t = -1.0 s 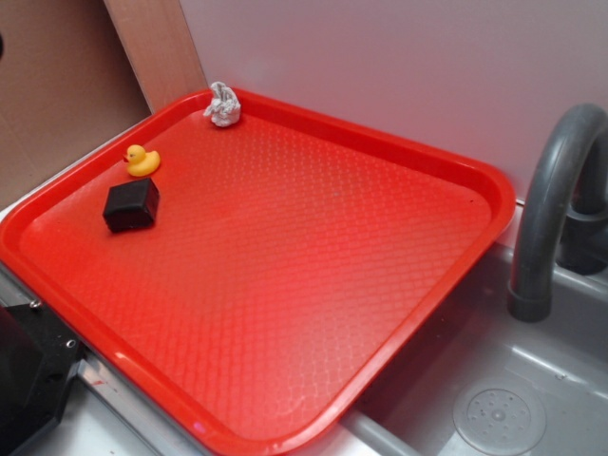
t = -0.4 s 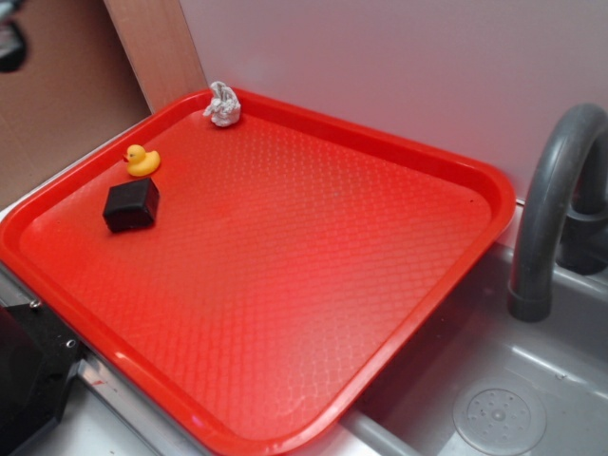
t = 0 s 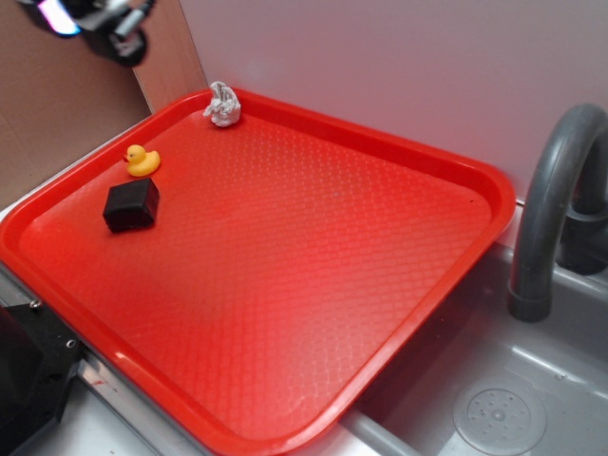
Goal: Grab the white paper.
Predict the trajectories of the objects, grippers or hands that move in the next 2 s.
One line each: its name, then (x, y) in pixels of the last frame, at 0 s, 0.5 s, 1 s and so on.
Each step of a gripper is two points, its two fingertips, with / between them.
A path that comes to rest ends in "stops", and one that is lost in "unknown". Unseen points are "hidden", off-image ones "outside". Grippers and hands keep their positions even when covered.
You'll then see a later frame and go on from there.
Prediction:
black robot gripper: (46, 27)/(131, 63) (111, 60)/(180, 93) (181, 65)/(243, 87) (188, 82)/(245, 105) (196, 99)/(247, 123)

